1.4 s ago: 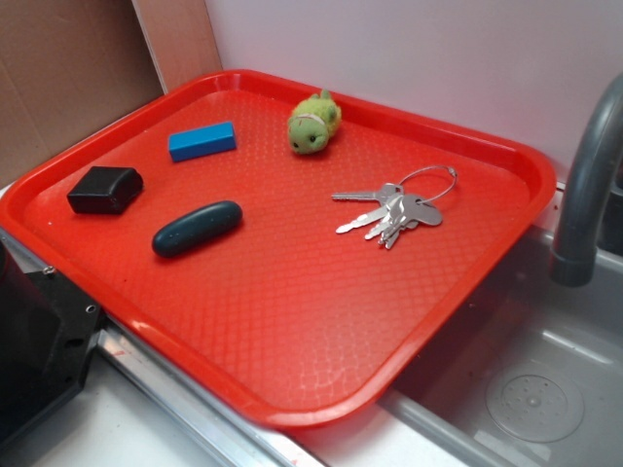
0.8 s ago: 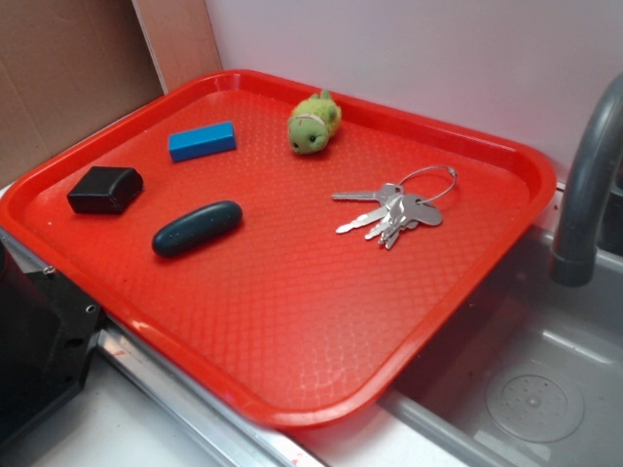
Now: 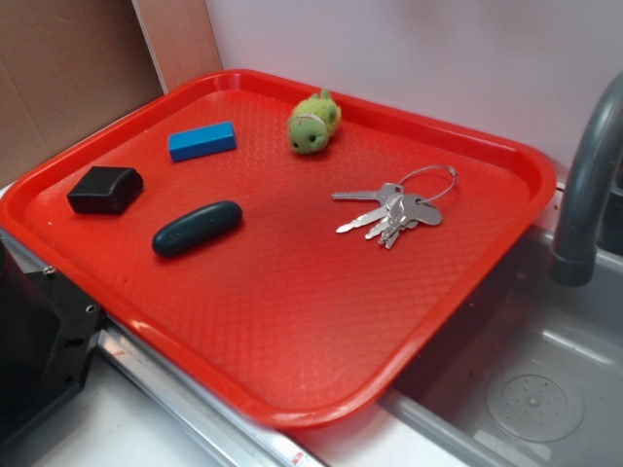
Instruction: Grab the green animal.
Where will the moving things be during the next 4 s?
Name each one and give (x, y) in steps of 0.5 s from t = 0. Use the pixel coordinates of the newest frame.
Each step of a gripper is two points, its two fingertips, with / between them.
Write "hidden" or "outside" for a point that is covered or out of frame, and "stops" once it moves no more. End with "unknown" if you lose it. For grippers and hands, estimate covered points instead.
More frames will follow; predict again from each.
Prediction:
green plush animal: (313, 124) (313, 124) (313, 124) (313, 124) (313, 124) (313, 124) (314, 125) (309, 48) hidden
robot's right gripper: outside (259, 0)/(337, 7) (321, 11)/(398, 2) (305, 59)/(376, 58) (269, 62)/(337, 60) (289, 112)/(353, 114) (291, 133)/(335, 137) (299, 74)/(338, 74) outside

